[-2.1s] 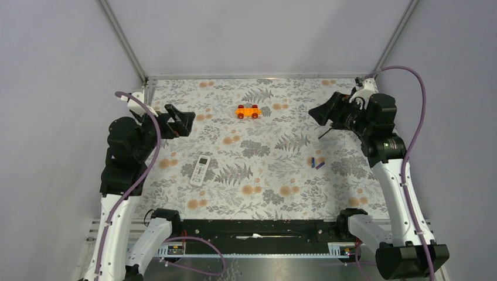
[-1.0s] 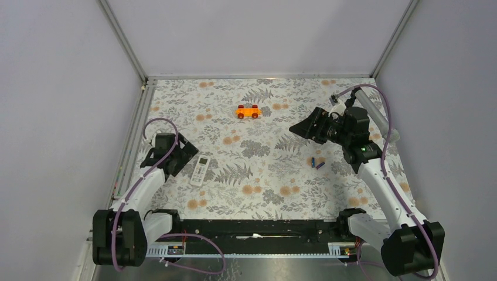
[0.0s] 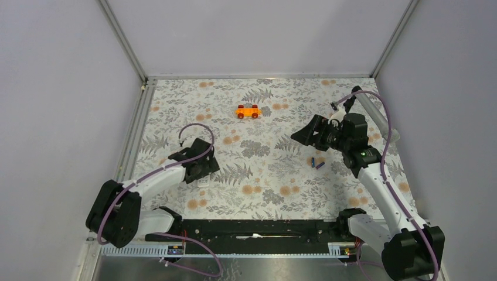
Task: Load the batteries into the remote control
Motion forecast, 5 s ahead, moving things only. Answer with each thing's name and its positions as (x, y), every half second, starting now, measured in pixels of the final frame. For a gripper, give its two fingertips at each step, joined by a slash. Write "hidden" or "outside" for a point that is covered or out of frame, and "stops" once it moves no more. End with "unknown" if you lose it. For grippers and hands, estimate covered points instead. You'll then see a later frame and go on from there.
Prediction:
white remote control: (203, 171) hidden (245, 140) (253, 129) (254, 127) (253, 134) (252, 145) (249, 149) (245, 147) (234, 143) (235, 136)
robot's left gripper: (195, 177)/(214, 169) (204, 172)/(215, 169) (241, 146)/(248, 144) (252, 135)/(256, 130) (255, 132)/(258, 127) (251, 133)/(260, 126) (245, 139)/(257, 135) (247, 140)/(254, 138) (249, 141)/(251, 140) (234, 136)/(236, 136) (233, 129)/(234, 129)
robot's right gripper: (292, 136)/(304, 140) (290, 141)/(301, 144) (263, 154)/(270, 154) (253, 144)/(257, 147) (246, 139)/(247, 142) (244, 149)/(247, 149) (248, 157)/(256, 153) (246, 160)/(255, 156) (242, 162)/(256, 155) (253, 149)/(264, 149) (247, 144)/(255, 149)

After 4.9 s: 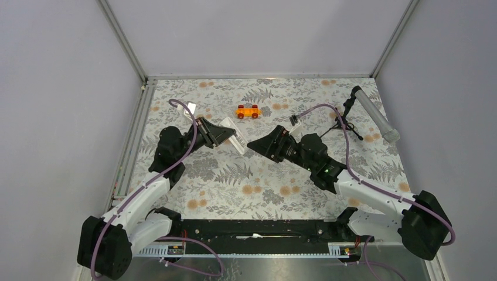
robot's left gripper: (233, 129)/(235, 129) (235, 128)/(236, 127) (238, 126)/(237, 125) (237, 123)/(237, 120) (237, 123)/(238, 122) (234, 124)/(236, 124) (231, 120)/(233, 119) stops
robot's right gripper: (248, 144)/(256, 149) (246, 143)/(252, 147) (244, 143)/(244, 144) (243, 146)/(243, 146) (242, 146)/(244, 147) (253, 140)/(257, 142) (246, 139)/(248, 142) (244, 139)/(246, 141) (243, 137)/(246, 140) (240, 136)/(244, 140) (237, 134)/(243, 140)

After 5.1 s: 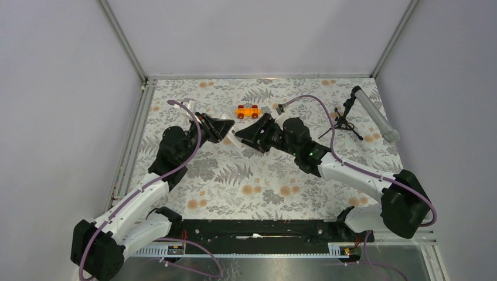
white remote control: (232, 132) (231, 132) (230, 132) (229, 134) (229, 132) (229, 135) (229, 139) (228, 146) (230, 151) (234, 154) (250, 156)
robot's left gripper: (231, 120)/(234, 120) (229, 119)/(232, 120) (229, 121)/(232, 122) (227, 121)/(230, 120) (227, 118)/(229, 117) (225, 120)/(228, 119) (225, 124)/(228, 123) (225, 133)/(229, 132) (225, 139)/(229, 138) (233, 141)/(237, 141) (256, 144)/(257, 145)
robot's right gripper: (236, 133)/(242, 139) (234, 132)/(241, 139) (233, 132)/(239, 139) (235, 132)/(238, 138) (238, 130)/(238, 135) (238, 133)/(239, 137) (239, 136)/(241, 140) (245, 135)/(247, 140) (257, 144)/(263, 149) (267, 147)/(280, 148) (261, 166)/(266, 156)

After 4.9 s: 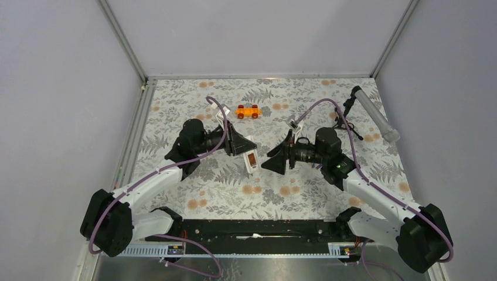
white remote control: (250, 156) (252, 156) (252, 151) (248, 148) (232, 145) (226, 145) (226, 146) (226, 147) (228, 149) (235, 150) (248, 149)
blue battery: (313, 162) hidden hidden hidden (313, 162) (312, 162) (312, 163) (311, 163) (308, 162) (297, 159) (272, 154)
robot's left gripper: (255, 143)/(257, 145) (258, 145)/(258, 147) (256, 140)/(257, 144) (256, 138)/(256, 140) (228, 128)/(231, 128) (226, 129)/(229, 129) (226, 131)/(230, 131) (227, 131)/(230, 131) (227, 133)/(230, 133) (239, 138)/(242, 138) (255, 139)/(257, 138)
robot's right gripper: (261, 165)/(267, 154) (253, 172)/(254, 164) (249, 161)/(249, 158) (249, 163)/(250, 159) (277, 140)/(293, 143) (309, 155)/(322, 159) (310, 158)/(315, 160) (310, 159)/(313, 159) (310, 159)/(312, 160) (295, 148)/(297, 148) (264, 139)/(265, 138)

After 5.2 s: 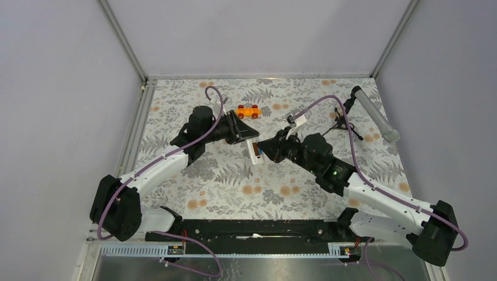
white remote control: (254, 148) (253, 148) (253, 148) (252, 149) (247, 150) (244, 150) (245, 147) stops
blue battery: (260, 151) (259, 151) (257, 151) (255, 153) (252, 153) hidden (249, 147) stops
robot's left gripper: (256, 134)/(258, 133) (256, 135)/(258, 133) (254, 134)/(256, 132) (254, 135)/(255, 134) (251, 138)/(253, 136) (246, 135)/(248, 134) stops
robot's right gripper: (258, 143)/(260, 142) (255, 142)/(257, 141) (253, 144)/(255, 142) (251, 143)/(256, 140) (247, 143)/(265, 139) (244, 146)/(258, 152) (247, 142)/(256, 154) (245, 137)/(251, 150) (244, 139)/(247, 150) stops

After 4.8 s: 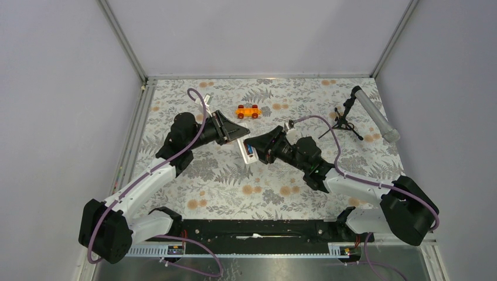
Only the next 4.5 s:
white remote control: (248, 147) (247, 148) (244, 146) (244, 148) (242, 148) (237, 146) (232, 145) (231, 145) (231, 145) (235, 144)
blue battery: (250, 149) (249, 150) (247, 147) (247, 149) (244, 150) (239, 148) (235, 150) (233, 149) (233, 150) (238, 149)
blue battery: hidden hidden hidden hidden hidden hidden (320, 165) (320, 166) (321, 168) (302, 148)
robot's left gripper: (248, 131)/(249, 130) (246, 133)/(248, 131) (245, 131)/(247, 130) (246, 133)/(247, 132) (245, 133)/(247, 132) (238, 132)/(240, 132) (235, 131)/(236, 132) (234, 132)/(236, 133) (233, 132)/(235, 133) (237, 134)/(238, 135)
robot's right gripper: (245, 140)/(246, 147) (246, 143)/(249, 147) (249, 140)/(254, 146) (244, 144)/(249, 144) (242, 147)/(248, 147) (263, 137)/(275, 134) (304, 152)/(319, 156) (321, 163)/(331, 168) (324, 163)/(325, 164) (313, 150)/(313, 150)

